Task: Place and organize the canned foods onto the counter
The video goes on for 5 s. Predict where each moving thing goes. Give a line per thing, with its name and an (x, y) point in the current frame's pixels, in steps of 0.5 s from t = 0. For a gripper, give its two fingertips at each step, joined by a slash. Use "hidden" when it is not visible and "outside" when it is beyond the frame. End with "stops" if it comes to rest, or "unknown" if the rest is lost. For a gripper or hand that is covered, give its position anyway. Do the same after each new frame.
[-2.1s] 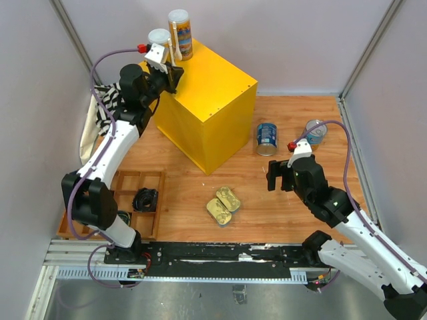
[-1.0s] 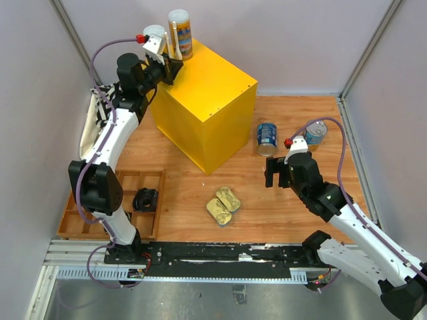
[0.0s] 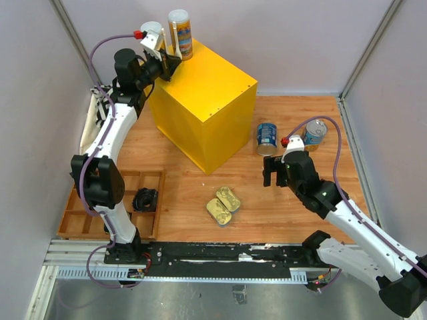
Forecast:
dark blue food can: (267, 139) (267, 139) (267, 139) (267, 139) (267, 139) (267, 139) (267, 139) (275, 146) (270, 164) (266, 181) (270, 192)
robot's left gripper: (180, 60)/(180, 60) (183, 65)/(184, 65) (219, 105)/(225, 109) (222, 142)/(241, 154) (220, 160)/(239, 172) (222, 159)/(241, 171) (222, 160)/(241, 172) (221, 159)/(240, 171) (221, 162)/(239, 174) (226, 167)/(241, 176) (229, 174)/(244, 181)
robot's right gripper: (264, 172)/(289, 168) (265, 171)/(290, 167) (272, 160)/(297, 159) (270, 148)/(294, 149) (265, 134)/(286, 137) (260, 133)/(280, 137) (256, 138)/(275, 141) (264, 142)/(283, 146) (257, 163)/(277, 162) (252, 177)/(272, 171) (258, 188)/(278, 183)

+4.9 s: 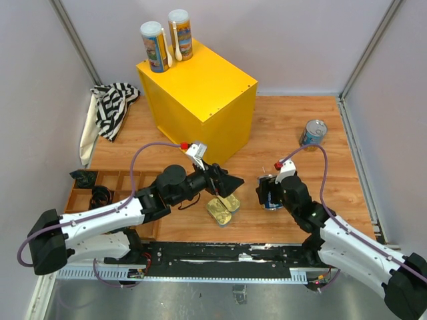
dark blue food can: (270, 192) (270, 192) (270, 192) (265, 192) (261, 193) (260, 194) (260, 194) (260, 193) (264, 190) (265, 192) (265, 195)
robot's right gripper: (258, 188)/(277, 183) (258, 188)/(278, 183) (257, 187)/(278, 182) (253, 175)/(275, 169) (245, 169)/(268, 164) (247, 185)/(271, 180) (246, 188)/(268, 184) (246, 188)/(266, 183) (253, 182)/(273, 178) (255, 184)/(276, 180) (255, 187)/(275, 184)

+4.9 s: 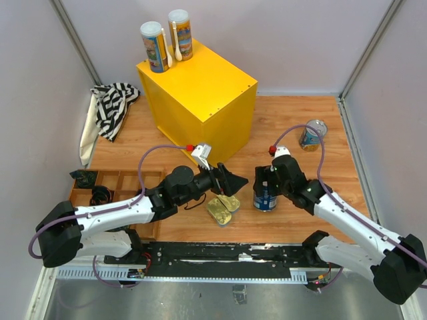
dark blue food can: (265, 194) (266, 198) (267, 199) (268, 200) (268, 200) (271, 199) (273, 199) (274, 199) (273, 200) (264, 191) (254, 136)
robot's left gripper: (232, 175)/(247, 180) (232, 178)/(247, 183) (234, 179)/(249, 186) (237, 183)/(251, 195) (254, 193)/(265, 213) (261, 189)/(272, 211) (264, 187)/(275, 208) (270, 186)/(280, 208) (273, 189)/(283, 209) (264, 184)/(275, 205) (259, 132)/(280, 155)
robot's right gripper: (255, 186)/(275, 183) (257, 192)/(277, 188) (258, 192)/(280, 189) (272, 183)/(296, 184) (293, 177)/(318, 184) (298, 177)/(323, 186) (298, 178)/(323, 185) (297, 177)/(322, 184) (298, 177)/(324, 184) (298, 180)/(324, 188) (298, 185)/(322, 192)

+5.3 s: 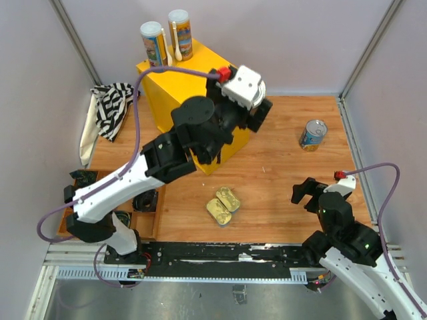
dark blue food can: (248, 99) hidden (197, 64) (194, 65) (197, 61) (199, 57) stops
robot's left gripper: (234, 78)/(264, 96) (192, 45)/(224, 50) (181, 54)/(209, 55) (178, 55)/(206, 55) (183, 50)/(209, 50) (186, 46)/(212, 45) (187, 45)/(213, 44) (188, 43)/(214, 43) (189, 42)/(214, 42) (187, 46)/(214, 46) (187, 57)/(213, 57)
robot's right gripper: (295, 185)/(320, 193) (291, 186)/(315, 192) (288, 185)/(312, 191) (282, 181)/(307, 186) (280, 180)/(305, 184) (279, 180)/(304, 182) (279, 181)/(303, 183) (279, 181)/(304, 183) (278, 181)/(303, 184) (278, 183)/(303, 185) (280, 185)/(305, 187)

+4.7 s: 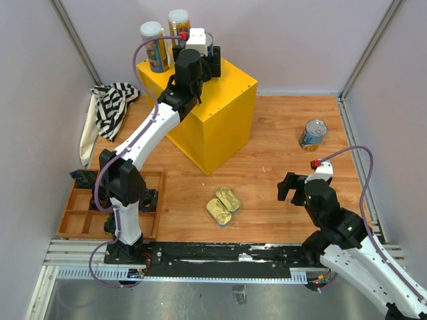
robot's left gripper: (189, 58)/(214, 58) (182, 54)/(210, 53) (167, 64)/(197, 63) (195, 103)/(220, 110) (232, 135)/(254, 147) (252, 159)/(271, 174) (257, 164)/(275, 180) (259, 166)/(277, 182) stops
robot's right gripper: (279, 184)/(304, 186) (281, 185)/(305, 188) (282, 185)/(306, 188) (281, 172)/(308, 175) (292, 154)/(316, 161) (303, 134)/(325, 144) (309, 125)/(329, 136) (309, 122)/(328, 133) (307, 121)/(326, 132) (306, 118)/(326, 129) (307, 114)/(326, 125)

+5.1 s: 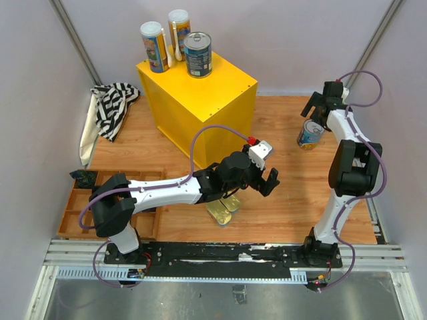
light blue pull-tab soup can: (310, 134) (308, 138) (291, 154) (263, 176) (257, 186) (260, 193) (264, 196) (270, 196) (274, 195) stops
robot's left gripper: (262, 165)/(279, 182) (255, 170)/(274, 185) (243, 181)/(260, 196) (242, 191)/(257, 209) (240, 192)/(255, 210) (243, 195)/(259, 212) (250, 193)/(266, 211) (258, 191)/(273, 210) (264, 186)/(279, 205) (267, 185)/(281, 205) (270, 184)/(283, 205)
robot's right gripper: (306, 116)/(325, 126) (299, 129)/(318, 139) (280, 146)/(300, 153) (249, 170)/(271, 172) (240, 186)/(263, 185) (245, 190)/(268, 189) (249, 177)/(273, 175) (260, 168)/(285, 169) (270, 165)/(295, 167) (279, 161)/(304, 167) (286, 157)/(311, 165)

